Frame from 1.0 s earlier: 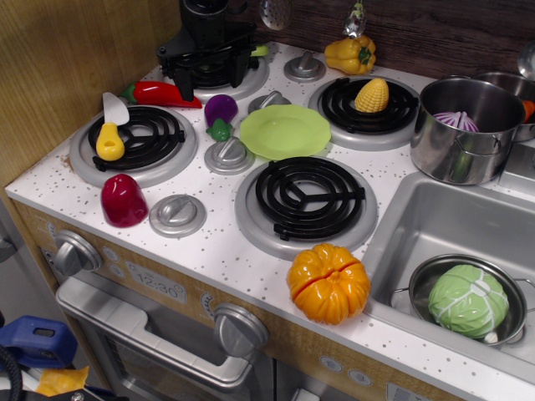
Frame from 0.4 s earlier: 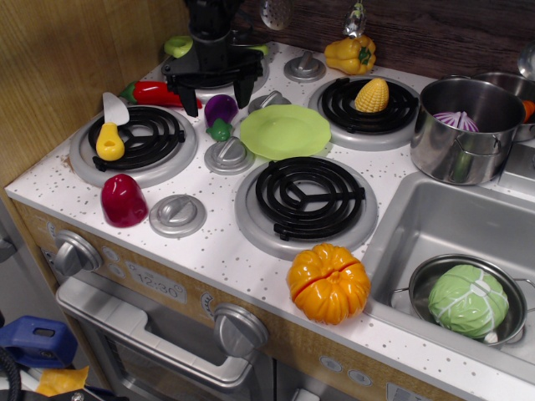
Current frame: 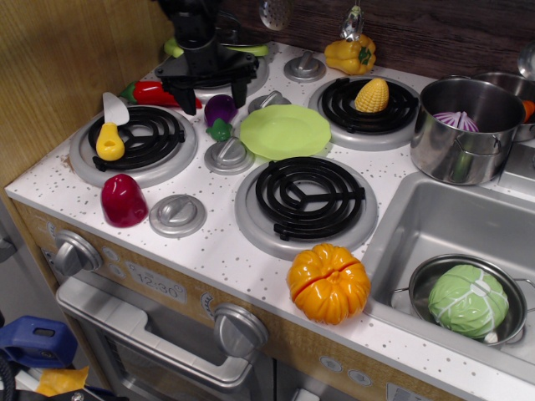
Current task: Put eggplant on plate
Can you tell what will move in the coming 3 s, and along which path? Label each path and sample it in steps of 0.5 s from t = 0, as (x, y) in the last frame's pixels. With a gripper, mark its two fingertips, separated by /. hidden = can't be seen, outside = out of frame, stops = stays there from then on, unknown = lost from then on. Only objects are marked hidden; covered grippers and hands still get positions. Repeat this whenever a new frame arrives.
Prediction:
purple toy eggplant: (221, 116) (221, 116) (221, 116) (223, 116) (216, 116) (206, 105) (216, 78)
black robot gripper: (191, 114)/(240, 107) (191, 115)/(237, 106) (196, 115)/(240, 106) (203, 113)/(241, 105) (198, 112)/(235, 105) (186, 100)/(227, 96) (191, 74)/(238, 68)

